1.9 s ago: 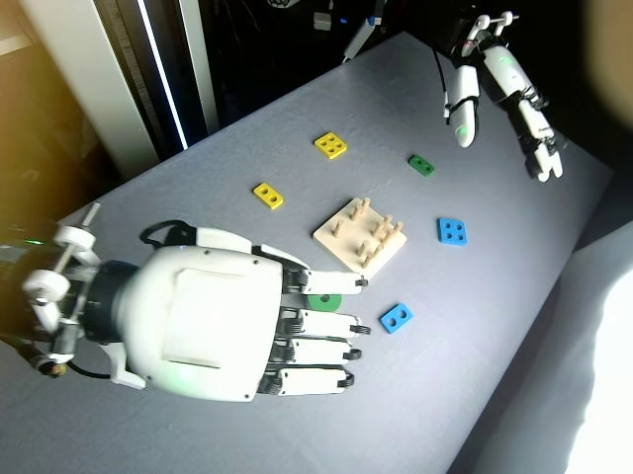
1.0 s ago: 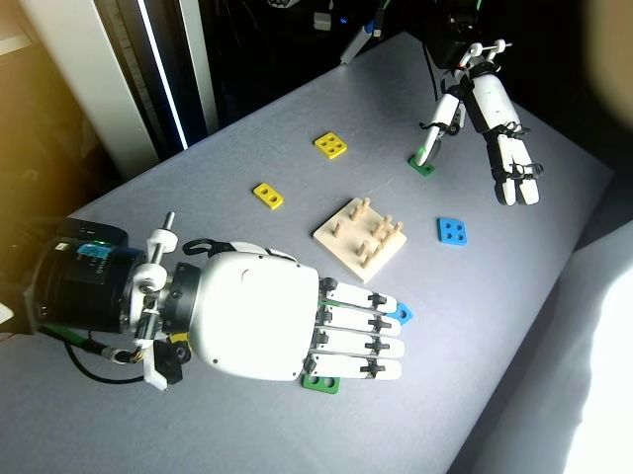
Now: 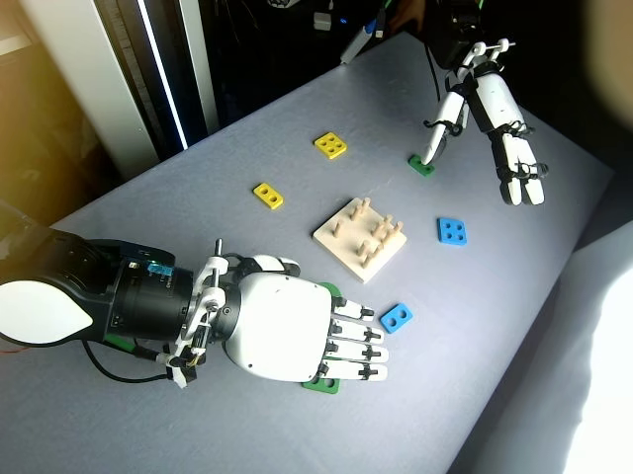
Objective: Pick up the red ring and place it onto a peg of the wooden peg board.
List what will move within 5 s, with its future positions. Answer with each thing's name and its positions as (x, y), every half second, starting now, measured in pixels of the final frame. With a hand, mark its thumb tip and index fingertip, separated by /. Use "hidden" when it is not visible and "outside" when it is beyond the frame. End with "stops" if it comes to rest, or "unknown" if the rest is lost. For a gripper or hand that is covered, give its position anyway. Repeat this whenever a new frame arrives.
green ring: (324, 298) (324, 298) (324, 298) (324, 297) (319, 294) (315, 279) (313, 277) (313, 277) (313, 277) hidden hidden
left robot hand: (299, 269)/(374, 315) (296, 274)/(367, 317) (294, 277)/(362, 318) (296, 279)/(359, 315) (299, 287)/(355, 316) (300, 298)/(346, 313) (298, 291)/(358, 316) (295, 277)/(361, 309) (295, 269)/(357, 303) (289, 255)/(351, 278) (289, 256)/(350, 278)

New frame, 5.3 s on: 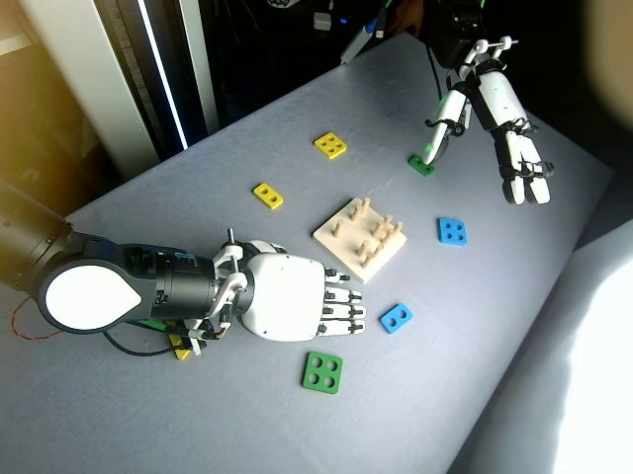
left robot hand: (290, 257)/(349, 278) (295, 267)/(347, 280) (296, 272)/(343, 284) (300, 272)/(345, 284) (312, 259)/(355, 269) (326, 236)/(366, 243) (336, 217)/(373, 220) (341, 207)/(374, 202) (349, 203)/(378, 189) (351, 203)/(380, 189) (347, 206)/(377, 191)
right robot hand: (426, 164)/(519, 203) (426, 163)/(519, 203) (426, 163)/(520, 203) (426, 163)/(519, 203) (428, 164)/(521, 202) (433, 163)/(529, 200) (435, 162)/(534, 199) stops

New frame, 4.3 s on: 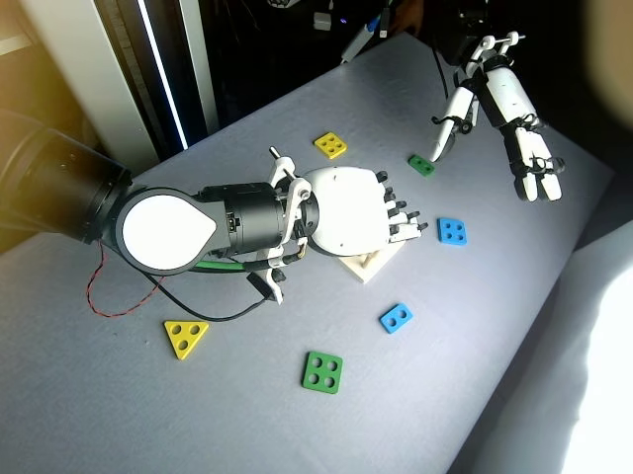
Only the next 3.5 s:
left robot hand: (353, 201)/(382, 188) (349, 205)/(378, 190) (345, 208)/(375, 192) (343, 209)/(375, 193) (342, 210)/(376, 194) (326, 198)/(388, 196) (308, 183)/(398, 193) (308, 193)/(416, 241)
right robot hand: (431, 161)/(532, 200) (433, 161)/(533, 200) (435, 161)/(535, 200) (435, 161)/(535, 199) (435, 161)/(536, 199) (435, 161)/(535, 199) (438, 159)/(538, 196) (445, 151)/(550, 181)

